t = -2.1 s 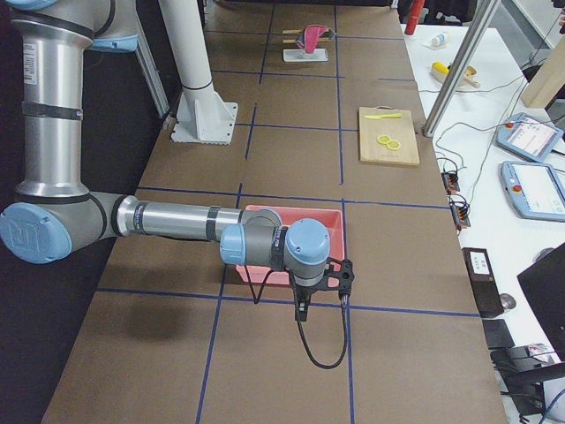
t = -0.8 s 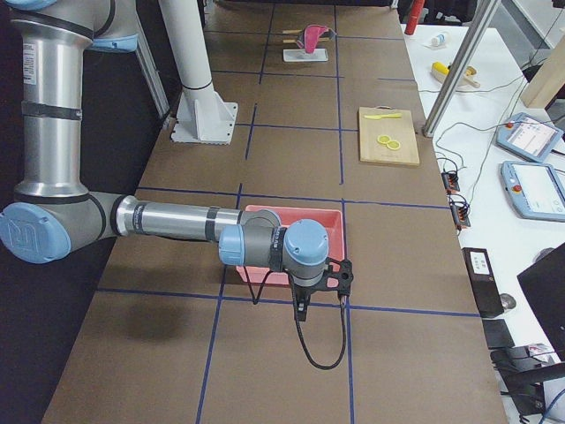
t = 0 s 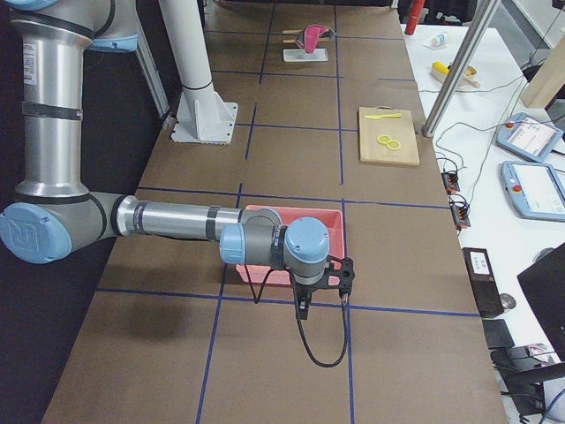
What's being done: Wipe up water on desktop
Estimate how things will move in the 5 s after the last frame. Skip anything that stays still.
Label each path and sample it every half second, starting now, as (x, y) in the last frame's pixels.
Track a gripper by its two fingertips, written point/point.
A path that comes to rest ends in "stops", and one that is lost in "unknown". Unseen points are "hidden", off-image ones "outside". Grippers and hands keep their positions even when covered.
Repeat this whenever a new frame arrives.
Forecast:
pink and gray cloth: (313, 38) (313, 38) (313, 38) (313, 38) (313, 37) (313, 36) (320, 25) (333, 13) (336, 30) (338, 47) (341, 65)
robot's left gripper: (319, 1)/(320, 4) (316, 15)/(317, 17) (315, 21)/(316, 23) (314, 24)/(315, 26) (314, 27)/(314, 28) (314, 27)/(314, 27) (319, 12)/(319, 12) outside (341, 7)/(341, 7) (341, 34)/(341, 34) (339, 56)/(340, 56)
robot's right gripper: (307, 278)/(303, 310) (310, 272)/(306, 304) (311, 264)/(309, 296) (311, 261)/(309, 293) (310, 262)/(309, 293) (313, 260)/(311, 292) (315, 257)/(314, 289) (323, 235)/(325, 266) (331, 190)/(334, 217) (337, 144)/(340, 169) (326, 115)/(333, 137)

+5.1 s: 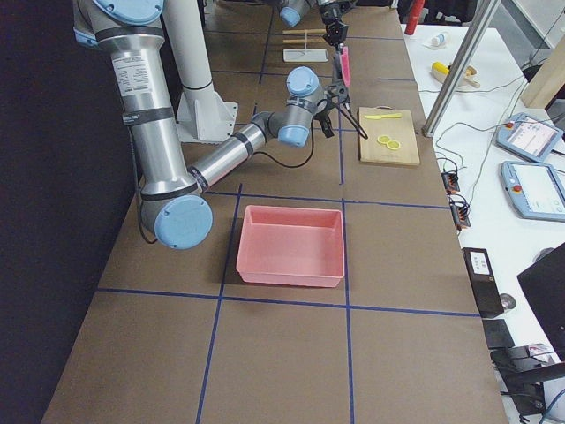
pink and gray cloth: (342, 67) (336, 76) (325, 84) (313, 92) (305, 97) (305, 98) (304, 98) (303, 99) (303, 105) (301, 120) (300, 134)
robot's left gripper: (340, 57)/(340, 56) (335, 64)/(336, 64) (319, 78)/(319, 78) (308, 85)/(309, 85) (307, 86)/(307, 86) (307, 86)/(308, 86) (306, 86)/(308, 86) (303, 84)/(314, 81) (314, 74)/(326, 70) (331, 48)/(342, 45) (341, 18)/(348, 19)
robot's right gripper: (324, 110)/(331, 132) (304, 91)/(316, 108) (302, 93)/(315, 106) (299, 91)/(312, 103) (299, 93)/(309, 102) (304, 98)/(305, 99) (304, 98)/(305, 99) (304, 97)/(305, 98) (302, 105)/(303, 105) (301, 115)/(302, 116) (303, 126)/(304, 127)

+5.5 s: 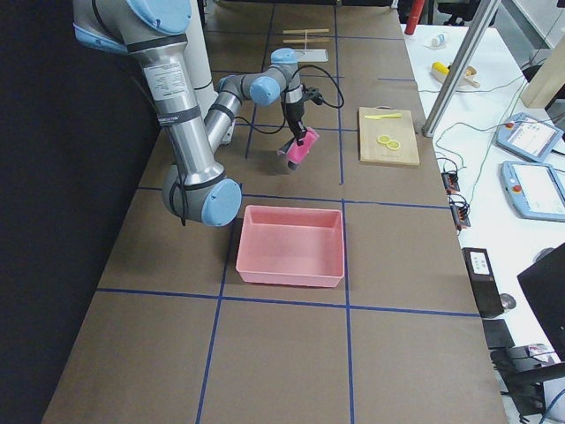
pink and gray cloth: (298, 148) (299, 167) (297, 178) (291, 166) (288, 161) (286, 157) (297, 165) (308, 175) (312, 174) (306, 159) (300, 145)
robot's left gripper: (337, 2)/(339, 8) outside outside outside outside outside outside outside outside stops
robot's right gripper: (300, 144)/(300, 145) (302, 174)/(303, 175) (298, 174)/(299, 175) (292, 162)/(292, 163) (280, 152)/(280, 153) (285, 152)/(285, 153) (305, 167)/(305, 168) (316, 177)/(316, 178) (310, 174)/(310, 175) (292, 159)/(293, 160) (288, 142)/(289, 143)

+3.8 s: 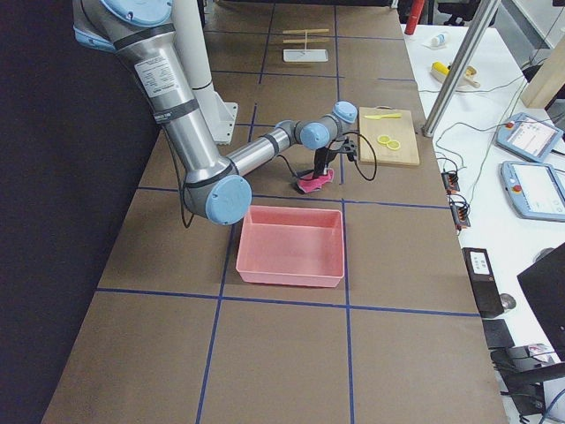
pink and gray cloth: (314, 180) (308, 165) (302, 151) (298, 142) (301, 160) (304, 178) (300, 205) (296, 232) (293, 255) stops
robot's right gripper: (314, 177)/(314, 178) (300, 165)/(301, 167) (287, 150)/(287, 151) (302, 133)/(302, 134) (323, 127)/(323, 128) (305, 172)/(305, 173) (291, 223)/(291, 224) (290, 225)/(290, 228) (290, 212)/(292, 235) (291, 212)/(294, 238) (293, 237)/(297, 266)

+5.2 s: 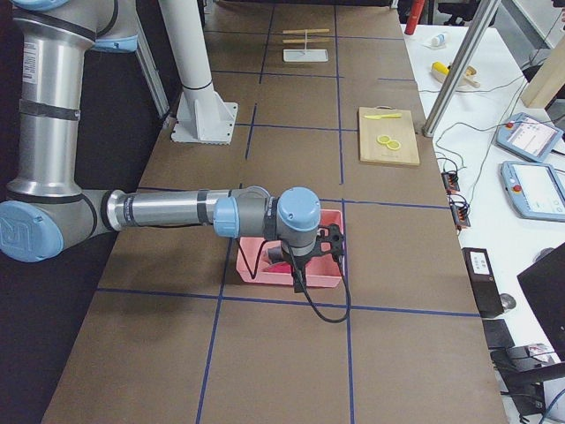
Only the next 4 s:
robot's right gripper: (295, 253)/(298, 284) (299, 276)/(302, 309) stops

